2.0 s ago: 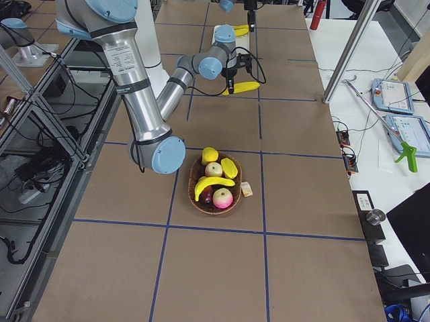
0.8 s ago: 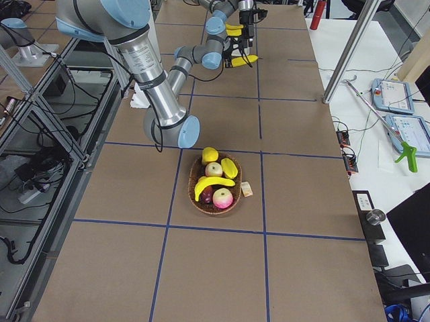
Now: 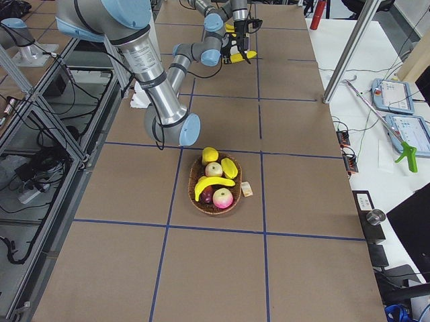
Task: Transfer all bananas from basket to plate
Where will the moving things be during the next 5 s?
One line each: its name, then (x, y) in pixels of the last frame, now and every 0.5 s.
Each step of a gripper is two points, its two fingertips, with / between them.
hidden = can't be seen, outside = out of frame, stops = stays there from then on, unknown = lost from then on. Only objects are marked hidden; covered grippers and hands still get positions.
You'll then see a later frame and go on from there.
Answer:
yellow banana: (242, 57) (242, 57) (244, 53) (246, 49) (243, 42) (237, 34) stops
robot's left gripper: (243, 61)/(245, 60) (243, 61)/(245, 61) (244, 60)/(245, 60) (248, 55)/(250, 55) (247, 45)/(249, 46) (239, 37)/(241, 39) (238, 34)/(240, 36) (238, 33)/(242, 36) (239, 29)/(245, 34) stops
robot's right gripper: (230, 57)/(230, 63) (229, 56)/(230, 64) (229, 53)/(229, 67) (228, 62)/(228, 77) (231, 78)/(230, 92) (228, 99)/(230, 112) (228, 110)/(231, 124) (228, 110)/(231, 124) (224, 117)/(228, 131) (213, 138)/(218, 153) (209, 163)/(216, 176)

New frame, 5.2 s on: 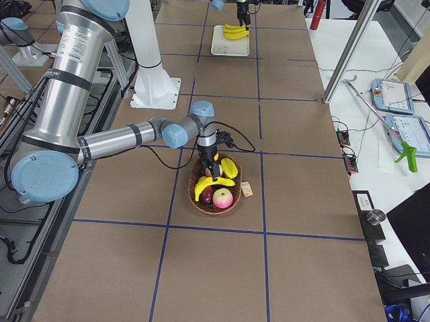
curved yellow banana: (212, 184) (212, 184) (212, 184) (212, 184) (215, 181) (219, 175) (224, 167) (233, 144) (239, 122) (237, 102) (235, 82)
robot's left gripper: (240, 29)/(246, 32) (240, 29)/(246, 32) (240, 29)/(246, 33) (240, 29)/(246, 32) (240, 29)/(246, 32) (240, 29)/(246, 33) (242, 29)/(247, 33) (244, 32)/(249, 35) (247, 36)/(252, 37) (249, 39)/(255, 38) (246, 46)/(253, 44)
robot's right gripper: (207, 167)/(215, 180) (202, 175)/(211, 185) (199, 180)/(208, 188) (200, 185)/(208, 190) (203, 185)/(209, 188) (206, 179)/(212, 183) (212, 165)/(217, 170) (221, 142)/(225, 148) (230, 120)/(233, 128) (233, 99)/(235, 107) (229, 77)/(230, 85)

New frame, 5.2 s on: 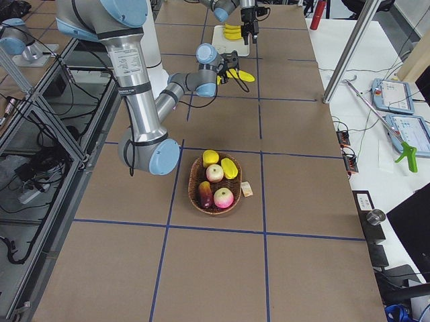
curved yellow banana: (234, 75) (232, 68) (231, 64) (231, 64) (231, 64) (231, 64) (231, 64) (232, 63) (232, 62) (238, 57) (242, 50)
robot's left gripper: (247, 47)/(254, 45) (247, 52)/(255, 51) (239, 60)/(246, 59) (235, 65)/(241, 64) (234, 65)/(241, 64) (234, 66)/(240, 66) (234, 67)/(238, 67) (234, 67)/(238, 67) (235, 67)/(238, 67) (240, 64)/(243, 64) (252, 53)/(256, 53)
robot's right gripper: (226, 71)/(227, 78) (222, 61)/(223, 68) (222, 59)/(223, 66) (222, 59)/(223, 66) (222, 59)/(223, 66) (222, 59)/(223, 66) (222, 58)/(223, 65) (222, 58)/(223, 66) (221, 53)/(223, 69) (222, 54)/(224, 70) (221, 59)/(222, 74)

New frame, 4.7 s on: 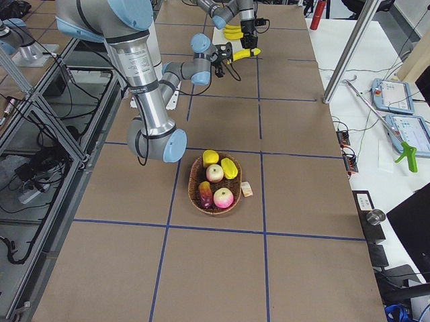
curved yellow banana: (243, 54) (241, 47) (239, 39) (237, 33) (236, 34) (236, 37) stops
robot's left gripper: (246, 60)/(249, 60) (255, 47)/(259, 48) (248, 38)/(252, 39) (240, 32)/(243, 35) (238, 33)/(242, 36) (239, 35)/(243, 38) (238, 30)/(243, 37) (241, 12)/(240, 19) outside/(238, 4) outside outside
robot's right gripper: (222, 57)/(224, 73) (222, 62)/(223, 77) (228, 73)/(227, 87) (233, 86)/(234, 99) (234, 90)/(235, 103) (233, 92)/(233, 106) (232, 101)/(234, 114) (233, 125)/(238, 139) (229, 159)/(238, 176) (222, 197)/(229, 219) (213, 212)/(217, 236)

